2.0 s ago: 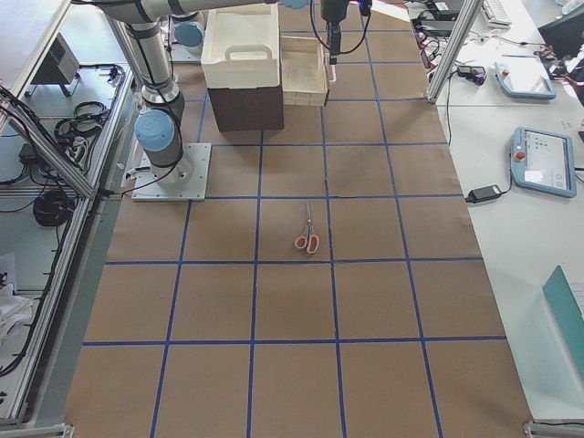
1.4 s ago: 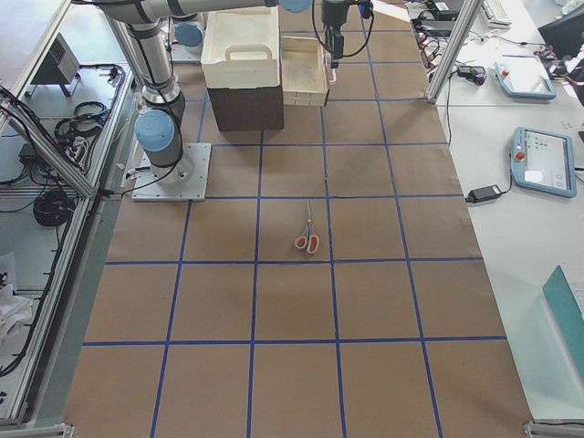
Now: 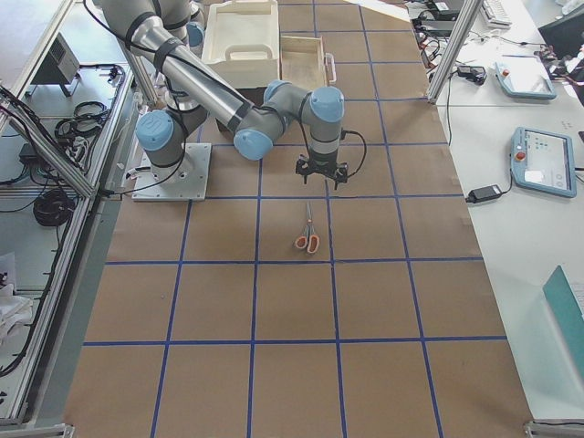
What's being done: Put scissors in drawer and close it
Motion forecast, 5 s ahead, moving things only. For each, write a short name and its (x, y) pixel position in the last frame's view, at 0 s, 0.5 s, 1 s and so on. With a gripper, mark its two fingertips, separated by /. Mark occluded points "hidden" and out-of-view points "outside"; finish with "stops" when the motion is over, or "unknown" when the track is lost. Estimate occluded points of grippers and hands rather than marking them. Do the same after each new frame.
orange-handled scissors: (308, 232) (308, 232) (308, 232) (308, 232) (308, 232) (307, 233) (315, 228) (330, 218) (332, 170) (334, 118) (333, 74)
robot's right gripper: (308, 182)/(336, 187) (306, 215)/(333, 217) (302, 221)/(328, 223) (300, 222)/(326, 224) (303, 227)/(320, 228) (304, 229)/(315, 231) (305, 231)/(314, 232) (326, 218)/(336, 219) (349, 163)/(360, 163) (346, 100)/(356, 100) (325, 65)/(334, 64)

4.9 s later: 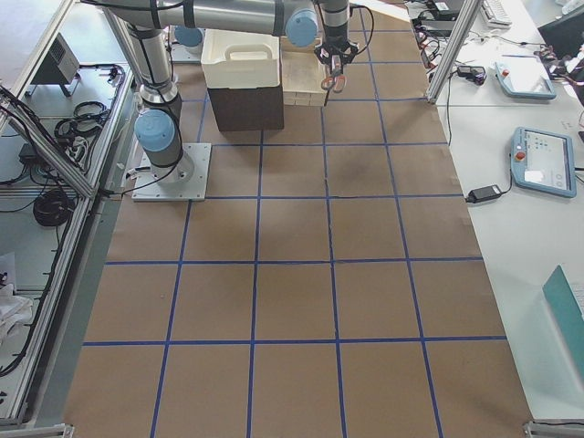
orange-handled scissors: (335, 76) (323, 66) (314, 61) (308, 64) (305, 67) (302, 69) (301, 71) stops
robot's right gripper: (329, 69)/(338, 69) (314, 60)/(323, 59) (309, 60)/(317, 60) (305, 63)/(313, 63) (300, 66)/(308, 66) (297, 70)/(305, 70) (297, 71)/(304, 71) (296, 72)/(304, 72) (296, 70)/(306, 71) (293, 60)/(315, 61) (296, 48)/(319, 50)

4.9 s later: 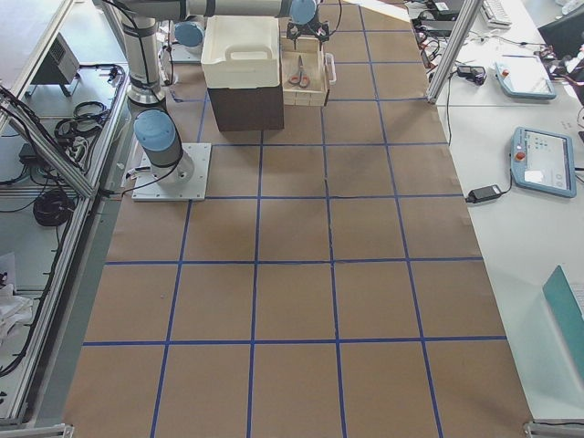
wooden drawer with white handle: (305, 70) (305, 70) (305, 70) (305, 70) (305, 70) (305, 70) (304, 70) (303, 70) (301, 70) (296, 70) (289, 70)
robot's left gripper: outside outside outside outside/(326, 1) (336, 8)/(341, 19) (340, 36)/(346, 47) (337, 54)/(343, 66) (332, 60)/(339, 72) (325, 58)/(332, 71) (320, 55)/(327, 68) (314, 50)/(320, 65)
robot's right gripper: (296, 49)/(319, 50) (296, 44)/(318, 51) (306, 49)/(320, 63) (319, 47)/(323, 64) (324, 46)/(325, 63) (323, 47)/(325, 64) stops

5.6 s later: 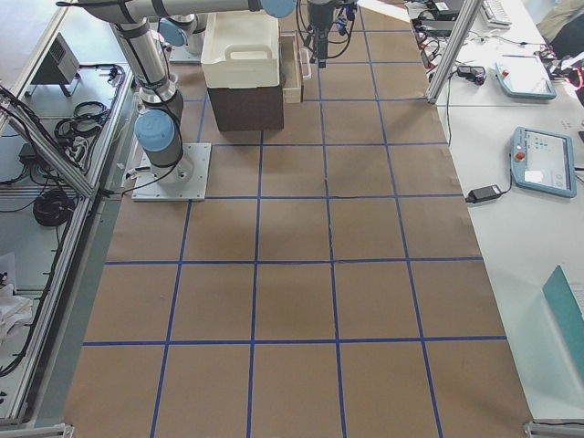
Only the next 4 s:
wooden drawer with white handle: (280, 69) (272, 69) (264, 69) stops
robot's left gripper: (303, 47)/(309, 62) (295, 46)/(300, 62) (290, 44)/(294, 61) (287, 44)/(292, 62) (303, 39)/(308, 55) (330, 14)/(335, 27) outside outside outside

